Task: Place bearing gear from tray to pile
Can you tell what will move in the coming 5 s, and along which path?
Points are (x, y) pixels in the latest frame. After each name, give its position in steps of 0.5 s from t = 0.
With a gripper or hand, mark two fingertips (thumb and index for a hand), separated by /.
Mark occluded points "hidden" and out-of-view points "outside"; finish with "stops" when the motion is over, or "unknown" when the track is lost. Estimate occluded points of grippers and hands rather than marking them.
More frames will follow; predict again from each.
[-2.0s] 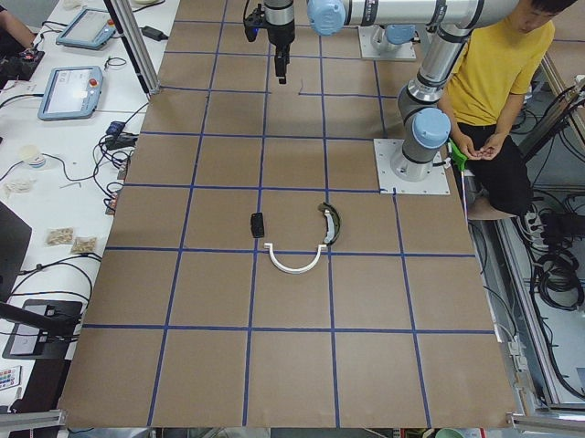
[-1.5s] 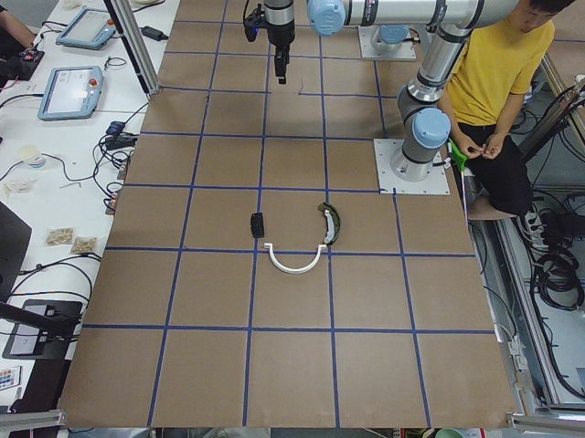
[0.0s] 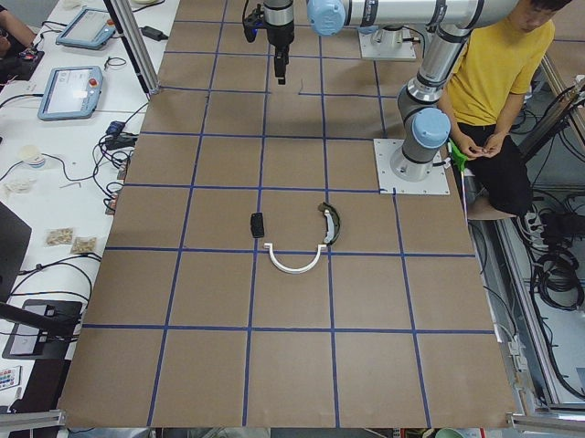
robot's right gripper: outside outside outside outside outside outside outside outside (269, 19)/(266, 16) (264, 61)/(263, 58) (276, 96)/(276, 93)

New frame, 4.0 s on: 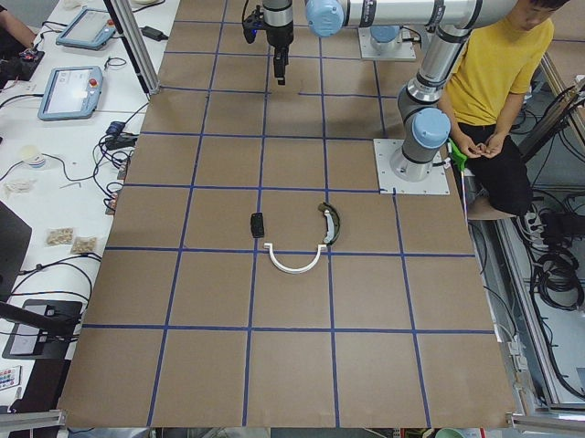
hand on the left: (481, 151)/(482, 155) (479, 151)/(481, 156) (477, 152)/(480, 158) (475, 153)/(480, 159) (476, 154)/(479, 160) (477, 155)/(478, 162) (485, 148)/(485, 156) (500, 135)/(499, 143) (493, 137)/(491, 144) (473, 148)/(470, 155) (467, 153)/(464, 160)
hand on the right: (484, 148)/(481, 153) (483, 148)/(479, 154) (482, 149)/(478, 154) (482, 150)/(478, 155) (484, 150)/(479, 156) (486, 151)/(481, 157) (491, 147)/(486, 153) (500, 138)/(494, 145) (502, 131)/(499, 137) (500, 125)/(502, 129) (501, 116)/(507, 120)
robot's left gripper: (282, 86)/(285, 67) (282, 86)/(285, 67) (282, 85)/(285, 67) (282, 86)/(285, 67) (273, 90)/(275, 72) (267, 94)/(270, 78) (270, 99)/(274, 83) (274, 107)/(278, 93) (276, 110)/(279, 98) (278, 110)/(281, 101) (277, 106)/(279, 103)
robot's right gripper: (270, 16)/(267, 13) (264, 57)/(262, 54) (275, 96)/(275, 92) (270, 87)/(270, 77) (252, 20)/(252, 8) outside outside outside outside stops

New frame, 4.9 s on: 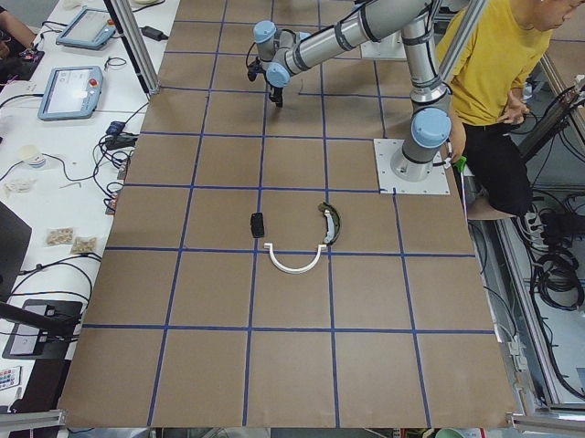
small black bearing gear: (280, 103) (260, 122) (244, 144) (264, 203) (276, 231) (283, 236) (288, 234) (292, 232) stops
small black bearing gear: hidden hidden hidden (264, 27) (271, 62) (278, 87) (281, 93) stops
hand on the left: (456, 157)/(452, 163) (522, 134)/(521, 141) (582, 112)/(583, 120) outside outside (583, 144)/(583, 151) (580, 143)/(580, 150) (575, 140)/(575, 148) (568, 136)/(568, 144) (560, 132)/(561, 139) (557, 128)/(558, 136)
hand on the right: (499, 120)/(505, 123) (514, 95)/(518, 103) (527, 73)/(531, 85) outside outside outside outside outside outside outside outside
robot's left gripper: (278, 107)/(279, 103) (264, 108)/(265, 105) (244, 138)/(244, 134) (262, 207)/(262, 201) (283, 234)/(282, 228) (288, 236)/(287, 230) (293, 235)/(292, 229) (295, 241)/(293, 221) (258, 208)/(261, 187) (245, 135)/(246, 117) (262, 107)/(263, 91)
robot's right gripper: outside outside outside (262, 17)/(261, 14) (269, 67)/(267, 64) (278, 92)/(277, 88) (276, 90)/(273, 85) (257, 41)/(252, 28) outside outside outside

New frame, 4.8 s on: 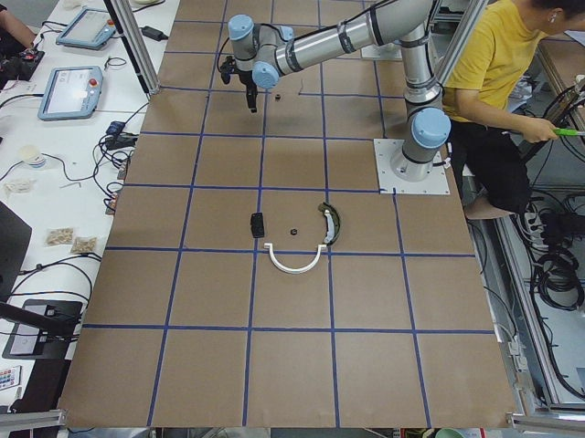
small black bearing gear: (278, 97) (278, 97) (278, 97) (278, 97) (278, 97) (268, 100) (256, 126) (248, 171) (268, 216) (280, 222) (289, 225)
hand on the left: (555, 130)/(557, 137) (560, 126)/(561, 134) (566, 123)/(565, 131) (569, 120)/(568, 129) outside outside outside outside outside outside outside
robot's left gripper: (254, 114)/(255, 98) (269, 103)/(270, 87) (274, 103)/(276, 88) (277, 106)/(279, 94) (277, 104)/(278, 98) (275, 102)/(275, 98) (254, 121)/(254, 117) (247, 169)/(247, 164) (268, 217)/(268, 211) (287, 224)/(287, 218) (294, 227)/(293, 221)

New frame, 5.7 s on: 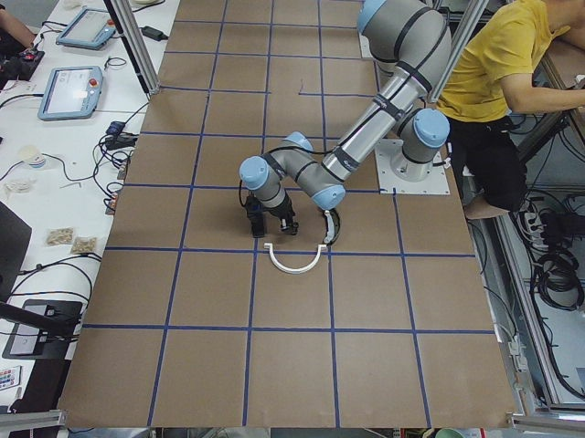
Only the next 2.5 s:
robot's left gripper: (295, 229)/(294, 220) (289, 231)/(287, 212) (258, 181)/(259, 160) (251, 121)/(254, 101) (266, 88)/(270, 70) (279, 82)/(281, 63)

